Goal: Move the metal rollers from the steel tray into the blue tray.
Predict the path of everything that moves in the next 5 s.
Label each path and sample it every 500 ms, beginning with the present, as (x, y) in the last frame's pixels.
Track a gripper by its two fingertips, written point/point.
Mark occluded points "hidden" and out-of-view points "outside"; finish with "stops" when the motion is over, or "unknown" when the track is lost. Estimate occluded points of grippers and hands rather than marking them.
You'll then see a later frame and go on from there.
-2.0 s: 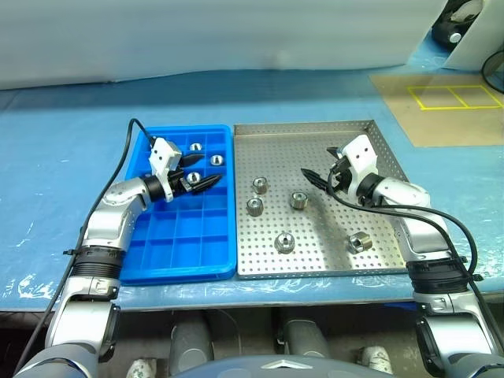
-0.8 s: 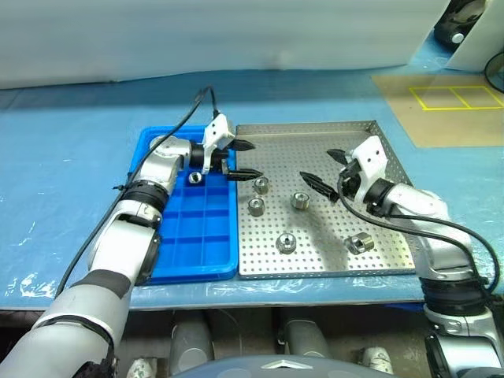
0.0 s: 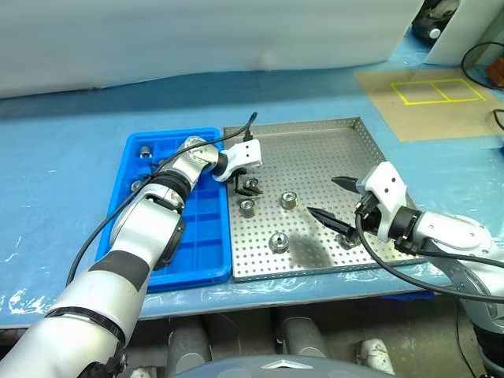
metal roller: (252, 186) (243, 187) (238, 173) (233, 160) (206, 171) (180, 189) (154, 207) (158, 215) (161, 214) (145, 221) (132, 232)
metal roller: (289, 200) (280, 199) (281, 199) (282, 199) (293, 201) (303, 204) (312, 207) (314, 206) (316, 207) (302, 202) (291, 199)
metal roller: (279, 243) (272, 241) (272, 242) (273, 242) (282, 244) (289, 246) (297, 248) (298, 247) (300, 248) (288, 243) (280, 241)
metal roller: (247, 208) (239, 212) (239, 212) (240, 212) (250, 211) (260, 211) (269, 210) (270, 209) (272, 210) (258, 209) (248, 209)
metal roller: hidden (361, 176) hidden hidden hidden hidden (410, 202) (409, 201) (412, 202) hidden hidden
left gripper: (259, 171)/(263, 193) (249, 182)/(254, 200) (246, 167)/(250, 184) (244, 152)/(245, 169) (217, 161)/(220, 178) (189, 177)/(195, 193) (161, 194)/(170, 208) (150, 187)/(167, 209) (143, 140)/(163, 165) (244, 139)/(254, 166) (284, 168)/(288, 195)
right gripper: (331, 180)/(307, 208) (335, 180)/(310, 207) (321, 165)/(297, 194) (307, 150)/(284, 180) (276, 146)/(260, 178) (252, 149)/(242, 183) (228, 153)/(223, 188) (224, 150)/(220, 186) (227, 150)/(220, 184) (291, 144)/(272, 174) (321, 157)/(295, 183)

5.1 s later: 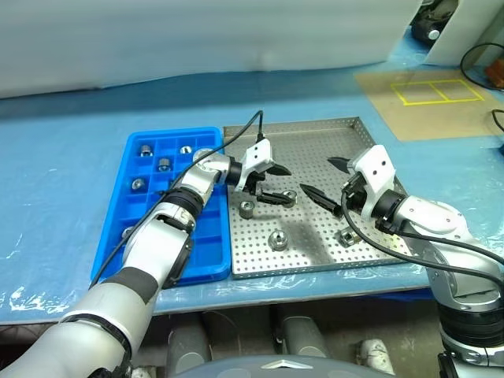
metal roller: (129, 234) (126, 238) (126, 238) (124, 238) (133, 232) (145, 224) (155, 216) (157, 216) (157, 216) hidden hidden
metal roller: (289, 198) (287, 198) (287, 198) (287, 198) (248, 190) (204, 184) (172, 182) (184, 190) (187, 194) (173, 200) (152, 213)
metal roller: (278, 240) (277, 241) (277, 241) (276, 240) (283, 243) (292, 247) (300, 249) (301, 248) (299, 247) (288, 244) (272, 241)
metal roller: (247, 209) (245, 210) (245, 211) (244, 211) (252, 211) (263, 212) (272, 212) (272, 210) (271, 210) (266, 209) hidden
left gripper: (292, 174)/(295, 201) (290, 177)/(298, 202) (288, 189)/(296, 212) (288, 191)/(293, 208) (251, 182)/(257, 198) (208, 176)/(216, 191) (175, 173)/(185, 187) (183, 179)/(195, 193) (199, 156)/(215, 176) (253, 146)/(264, 169) (286, 169)/(293, 195)
right gripper: (327, 159)/(299, 184) (331, 159)/(302, 184) (332, 162)/(304, 186) (330, 159)/(302, 183) (298, 155)/(276, 182) (260, 150)/(247, 181) (230, 148)/(224, 181) (234, 152)/(228, 185) (248, 148)/(238, 180) (286, 151)/(266, 180) (325, 167)/(298, 193)

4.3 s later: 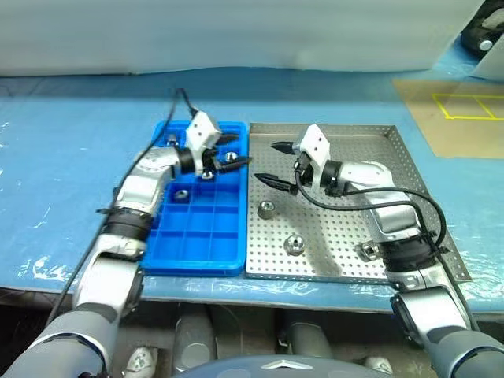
metal roller: (182, 195) (161, 208) (140, 220) (126, 228) (130, 227) (133, 227) (133, 227) (132, 229) (131, 229) hidden hidden
metal roller: (295, 245) (279, 242) (263, 239) (253, 237) (257, 238) (260, 239) (260, 239) (259, 239) (259, 239) (260, 240) (266, 239)
metal roller: (266, 209) hidden hidden hidden hidden hidden hidden hidden hidden (223, 215) (230, 213)
metal roller: hidden hidden hidden (329, 162) (334, 163) (338, 165) (338, 165) (336, 163) (335, 163) (337, 164) (347, 168)
left gripper: (239, 136)/(253, 159) (273, 160)/(281, 185) (307, 183)/(310, 210) (324, 195)/(325, 222) (325, 199)/(326, 226) (325, 206)/(327, 233) (317, 204)/(324, 230) (322, 198)/(328, 224) (335, 194)/(332, 225) (283, 163)/(283, 195) (269, 199)/(263, 231)
right gripper: (270, 145)/(254, 175) (309, 161)/(285, 188) (349, 176)/(317, 200) (367, 184)/(331, 206) (360, 187)/(326, 209) (354, 189)/(322, 210) (358, 186)/(324, 207) (358, 185)/(324, 206) (358, 185)/(324, 206) (347, 185)/(315, 206) (338, 191)/(309, 215)

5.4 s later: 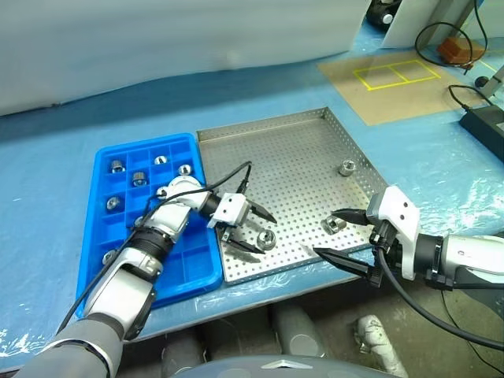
metal roller: (110, 258) (109, 259) (110, 260) (110, 260) (110, 260) hidden (142, 234) hidden hidden hidden hidden
metal roller: (142, 223) (141, 224) (141, 224) (142, 224) (142, 224) hidden hidden (193, 196) (192, 195) (190, 195) hidden
metal roller: (266, 239) (268, 237) (269, 236) (269, 236) (261, 218) (233, 190) (194, 196) (168, 211) (170, 224) (172, 238) (170, 244)
metal roller: hidden hidden hidden hidden hidden (241, 214) (266, 213) (274, 213) (273, 212) (271, 211) (267, 211)
metal roller: (347, 168) (346, 168) (345, 168) (345, 168) (344, 168) (343, 168) hidden (415, 202) (412, 202) (409, 201) (404, 198)
left gripper: (277, 222)/(265, 253) (279, 229)/(265, 257) (284, 232)/(274, 256) (288, 233)/(280, 253) (281, 213)/(276, 233) (252, 178)/(253, 199) (210, 179)/(216, 200) (181, 190)/(193, 209) (183, 190)/(197, 213) (184, 190)/(201, 217) (211, 190)/(225, 222)
right gripper: (331, 213)/(313, 249) (337, 209)/(316, 242) (340, 207)/(317, 239) (341, 205)/(318, 236) (337, 192)/(314, 223) (299, 171)/(283, 205) (242, 165)/(238, 202) (224, 169)/(226, 207) (228, 169)/(228, 207) (232, 170)/(231, 206) (251, 174)/(246, 208)

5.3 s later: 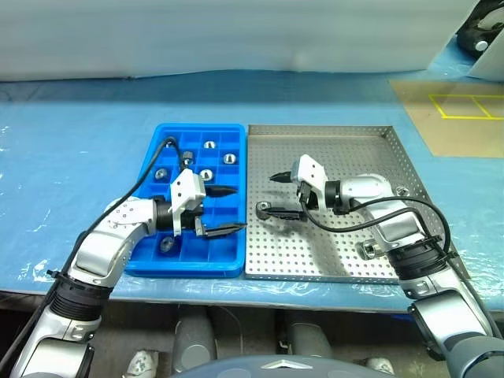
metal roller: hidden hidden hidden hidden (148, 220) (153, 218) hidden hidden hidden (129, 236) (124, 239)
metal roller: (264, 210) (265, 210) (263, 206) (255, 199) (213, 183) (200, 204) (202, 214) (202, 222) (192, 226) (181, 232) (177, 233)
metal roller: (401, 195) (400, 195) (397, 195) (397, 195) (399, 197) (407, 201) (407, 201) (406, 200) hidden (370, 181) (365, 180)
left gripper: (238, 190)/(247, 225) (234, 199)/(241, 232) (224, 195)/(232, 226) (206, 188)/(217, 219) (165, 180)/(180, 209) (162, 203)/(179, 233) (181, 190)/(196, 220) (210, 175)/(223, 205) (257, 179)/(265, 210) (284, 190)/(287, 224) (278, 194)/(282, 227)
right gripper: (269, 179)/(261, 210) (265, 195)/(257, 224) (262, 195)/(255, 217) (251, 192)/(247, 209) (209, 174)/(206, 195) (196, 196)/(195, 217) (215, 175)/(213, 196) (255, 152)/(249, 171) (340, 154)/(323, 166) (380, 162)/(358, 172) (372, 171)/(356, 181)

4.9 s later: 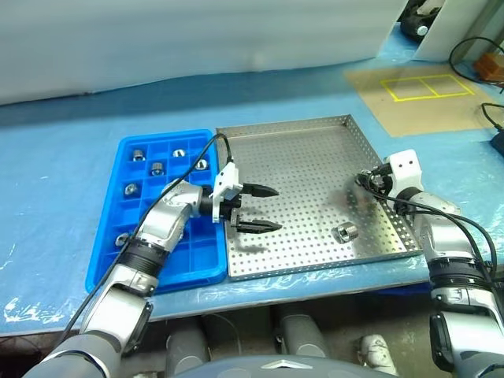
metal roller: (123, 240) (130, 235) (131, 235) hidden (135, 232) (155, 217) (155, 217) (154, 217) hidden (123, 239) hidden
metal roller: hidden hidden hidden hidden (168, 201) (189, 195) (189, 195) (188, 195) hidden hidden hidden
metal roller: hidden hidden hidden (144, 263) (157, 255) (174, 243) (174, 243) (173, 243) hidden hidden hidden
metal roller: (176, 234) (182, 232) (183, 232) (174, 235) (185, 231) (203, 222) (204, 222) (206, 218) (186, 225) (178, 228) (178, 228)
metal roller: (364, 179) (372, 187) (371, 187) (350, 179) (273, 154) (228, 187) (234, 198) (233, 195) hidden hidden hidden
left gripper: (279, 194)/(283, 227) (275, 196)/(279, 229) (273, 197)/(277, 230) (252, 207)/(255, 243) (199, 185)/(211, 217) (169, 207)/(186, 240) (176, 201)/(194, 234) (218, 170)/(231, 202) (266, 187)/(267, 222) (283, 199)/(281, 234) (277, 205)/(277, 241)
right gripper: (372, 169)/(355, 180) (373, 176)/(358, 183) (373, 178)/(359, 185) (352, 168)/(339, 176) (269, 146)/(259, 161) (218, 179)/(217, 198) (230, 176)/(229, 202) (267, 154)/(260, 180) (312, 182)/(298, 207) (336, 200)/(320, 224) (354, 207)/(338, 230)

